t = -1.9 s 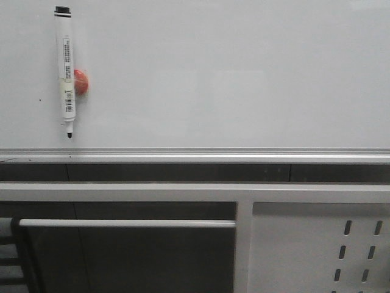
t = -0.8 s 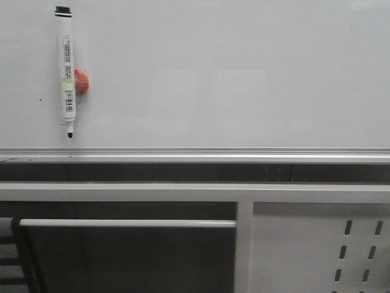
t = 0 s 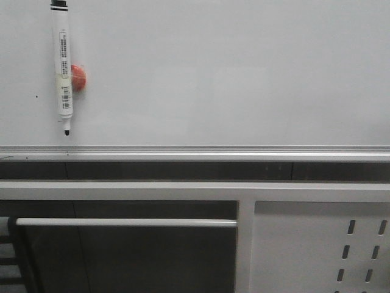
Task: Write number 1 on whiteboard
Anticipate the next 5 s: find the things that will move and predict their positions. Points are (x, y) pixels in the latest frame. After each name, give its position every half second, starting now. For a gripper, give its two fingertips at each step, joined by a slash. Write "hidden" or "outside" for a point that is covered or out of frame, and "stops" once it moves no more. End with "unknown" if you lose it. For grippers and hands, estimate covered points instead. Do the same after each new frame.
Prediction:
robot's left gripper: outside outside outside (20, 10)/(48, 12) (38, 74)/(66, 79) (41, 77)/(69, 83) (34, 86)/(63, 93) (43, 101)/(71, 106) (63, 98)/(90, 102) (67, 121)/(94, 123) (67, 107)/(94, 109)

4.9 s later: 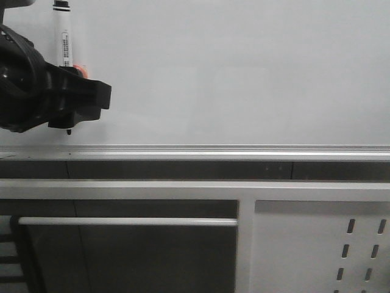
white marker with red magnet: (66, 70) (67, 68) (110, 59) (178, 39) (221, 18) (219, 14) (217, 17) (214, 20) (207, 38) (199, 55) (232, 19)
robot's left gripper: (66, 107)/(94, 109) (74, 102)/(82, 102) (119, 97)/(126, 100) (209, 98)/(213, 107) (245, 54)/(249, 65) (239, 63)/(243, 74) (240, 61)/(244, 72) (237, 66)/(240, 77) (226, 86)/(229, 97) (219, 76)/(224, 95) outside

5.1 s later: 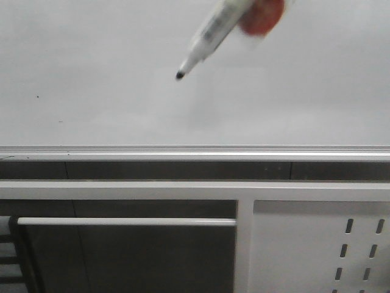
white marker with red magnet: (244, 5) hidden (292, 1) (241, 2) (222, 2) (224, 2) (226, 1) (226, 5) (221, 12) (225, 56) (221, 92)
robot's right gripper: outside outside outside outside outside outside outside outside (295, 3)/outside (285, 65)/(293, 58) (280, 79)/(288, 73)

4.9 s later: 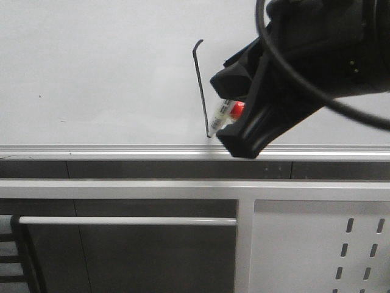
white marker with red magnet: (232, 100) (180, 61) (127, 22) (56, 4) hidden hidden hidden hidden hidden hidden hidden
robot's left gripper: outside outside outside outside outside outside outside outside outside outside (145, 53)/(153, 51)
robot's right gripper: (278, 90)/(285, 83) outside outside outside outside stops

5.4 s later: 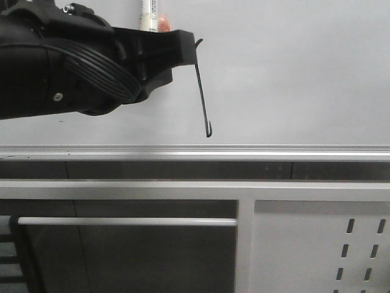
white marker with red magnet: (151, 15) (135, 30) (137, 30) stops
robot's left gripper: (164, 73)/(171, 71) (149, 87)/(155, 86) (146, 83)/(169, 79) outside outside stops

